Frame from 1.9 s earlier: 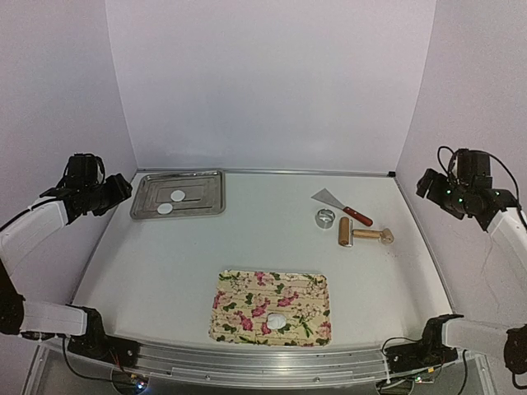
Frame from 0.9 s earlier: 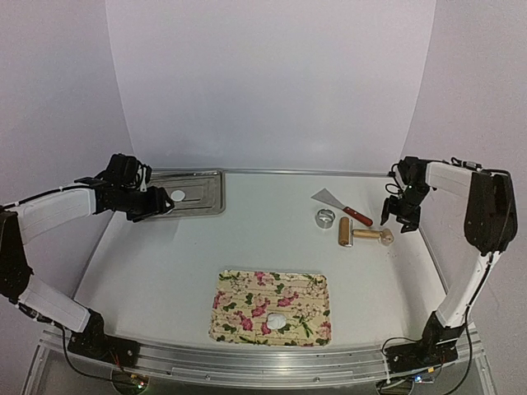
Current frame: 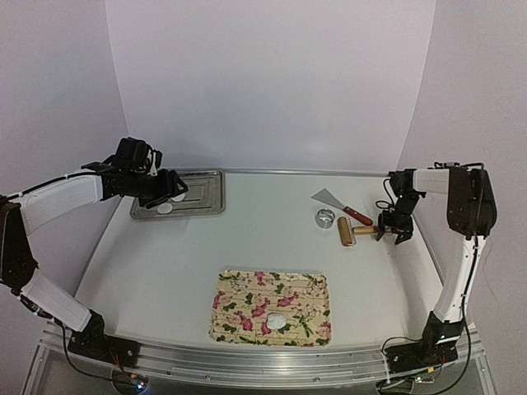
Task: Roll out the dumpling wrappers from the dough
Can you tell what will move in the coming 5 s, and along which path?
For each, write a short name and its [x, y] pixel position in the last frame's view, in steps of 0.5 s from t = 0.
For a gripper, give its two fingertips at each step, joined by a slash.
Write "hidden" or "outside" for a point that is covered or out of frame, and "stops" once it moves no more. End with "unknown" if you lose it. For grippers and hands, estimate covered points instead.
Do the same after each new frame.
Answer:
wooden double-ended roller: [363, 230] [366, 229] [363, 227] [360, 224] [358, 219] [358, 209] [342, 187] [326, 164] [303, 165] [280, 167] [279, 183]
left gripper: [188, 188]/[182, 194] [189, 187]/[183, 193] [189, 189]/[183, 195] [191, 190]/[185, 196] [198, 173]/[193, 178] [211, 156]/[197, 171] [234, 159]/[225, 173] [257, 162]/[253, 176] [273, 163]/[272, 176] [289, 164]/[290, 176] [284, 175]/[281, 183]
right gripper: [378, 239]/[396, 244] [382, 229]/[395, 231] [380, 227]/[389, 228] [377, 227]/[385, 227] [377, 222]/[384, 224] [369, 196]/[376, 203] [340, 168]/[347, 177] [311, 139]/[318, 152] [293, 137]/[301, 150] [276, 137]/[285, 151] [284, 160]/[296, 174]

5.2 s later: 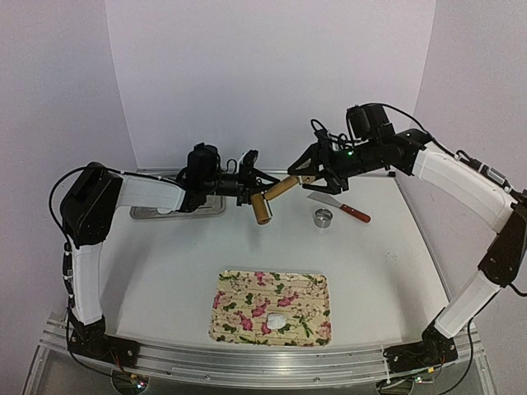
wooden double-ended roller: [279, 191] [278, 197] [278, 202] [278, 205] [278, 209] [274, 210] [270, 212] [269, 215] [270, 216] [277, 215] [298, 222]
left gripper: [281, 181]/[277, 187] [278, 186]/[274, 191] [278, 191]/[273, 196] [278, 195]/[273, 200] [278, 201]/[273, 205] [274, 202]/[270, 206] [272, 203]/[268, 207] [272, 204]/[268, 208] [271, 204]/[266, 209] [270, 199]/[260, 209] [257, 207]/[243, 217]
right gripper: [288, 171]/[302, 186] [288, 182]/[305, 195] [296, 187]/[311, 194] [296, 190]/[311, 196] [296, 194]/[309, 198] [289, 198]/[302, 202] [282, 203]/[295, 208] [278, 208]/[290, 214] [275, 211]/[286, 218] [279, 209]/[287, 212] [300, 215]/[304, 219]

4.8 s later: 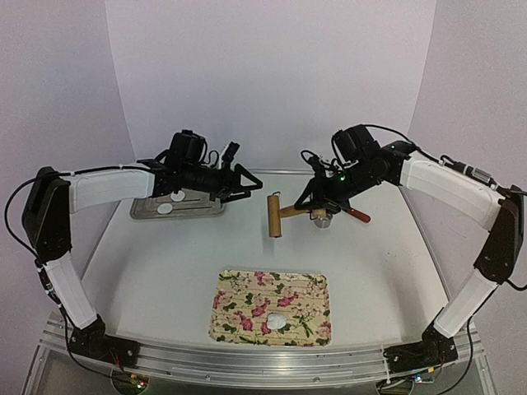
wooden double-ended roller: [293, 211] [306, 238] [304, 280] [297, 295] [293, 299] [291, 301] [288, 303] [289, 304] [294, 301] [296, 288] [295, 275]
floral tray: [271, 308] [271, 308] [271, 308] [271, 308] [271, 308] [271, 308] [271, 308] [273, 308] [280, 304] [281, 291] [277, 282]
white dough piece: [276, 321] [276, 321] [276, 321] [276, 321] [275, 322] [274, 322] [273, 323] [274, 324] [278, 319] [282, 303] [281, 290]
left gripper: [263, 184]/[251, 195] [248, 241]/[230, 249] [232, 272]/[212, 280] [228, 282]/[211, 289] [226, 290]/[213, 294] [224, 292]/[215, 295] [223, 292]/[218, 295] [225, 290]/[222, 293] [235, 281]/[232, 284] [236, 272]/[233, 275] [229, 270]/[225, 274]
right gripper: [295, 206]/[299, 210] [308, 230]/[313, 233] [304, 271]/[308, 275] [295, 288]/[299, 290] [290, 292]/[295, 295] [289, 295]/[294, 297] [286, 297]/[291, 299] [288, 299]/[293, 301] [294, 298]/[298, 300] [297, 286]/[302, 289] [295, 273]/[300, 276]

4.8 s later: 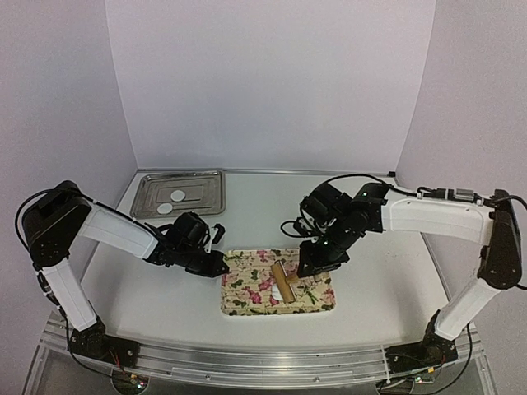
wooden double-ended roller: [296, 276] [292, 274] [288, 272] [282, 272] [278, 273] [274, 274] [271, 275] [277, 275] [288, 275] [301, 272] [308, 274]
floral tray: [278, 282] [276, 282] [275, 281] [272, 281] [269, 282] [268, 283] [267, 284] [268, 285] [269, 286] [270, 286] [275, 288]
white dough piece: [282, 290] [280, 289] [277, 289] [271, 288] [265, 289] [262, 290] [258, 291] [262, 291] [270, 289] [282, 284] [270, 292]
right gripper: [297, 275]/[302, 277] [292, 271]/[297, 273] [286, 268]/[291, 270] [280, 267]/[285, 269] [274, 268]/[279, 270] [271, 269]/[276, 271] [268, 271]/[273, 273] [277, 272]/[282, 274] [289, 271]/[294, 273] [301, 268]/[306, 271] [309, 271]/[314, 273]

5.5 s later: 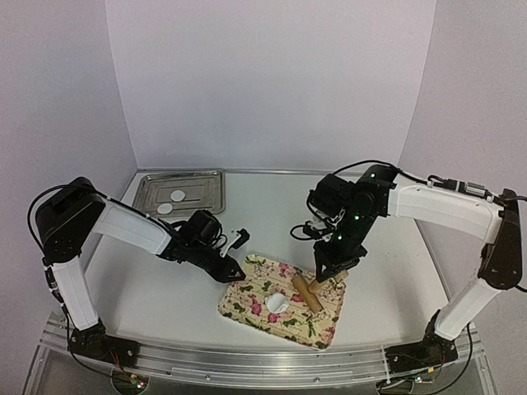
wooden double-ended roller: [319, 284] [306, 276] [293, 282] [288, 285] [288, 287] [291, 285] [293, 282] [295, 280] [295, 281] [293, 281] [291, 282]
white dough piece: [277, 303] [277, 303] [277, 303] [277, 302] [284, 299] [286, 298] stops
left gripper: [245, 276]/[242, 280] [235, 282]/[229, 287] [231, 289]/[227, 293] [235, 291]/[232, 295] [239, 289]/[236, 293] [240, 288]/[237, 292] stops
right gripper: [317, 280]/[322, 282] [306, 272]/[311, 274] [292, 276]/[297, 278] [286, 278]/[291, 281] [286, 281]/[291, 283] [289, 280]/[294, 281] stops

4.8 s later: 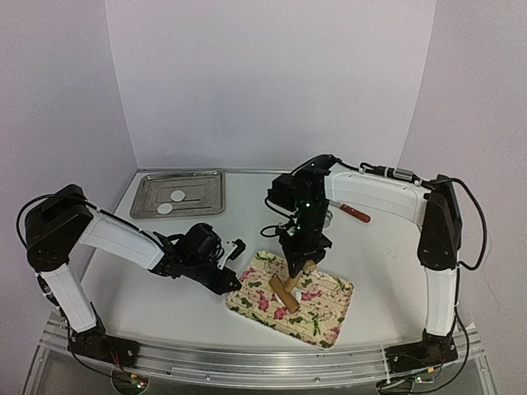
wooden double-ended roller: [291, 281] [289, 283] [282, 288] [274, 295] [297, 273] [301, 273] [302, 278] [303, 280] [306, 283] [303, 283] [299, 282]
right gripper: [290, 276]/[295, 277] [287, 277]/[292, 279] [280, 282]/[285, 284] [271, 289]/[276, 291] [294, 268]/[299, 270] [297, 270]/[302, 271] [296, 275]/[301, 277] [297, 278]/[302, 279] [299, 281]/[304, 283] [297, 280]/[302, 282] [295, 279]/[300, 280]

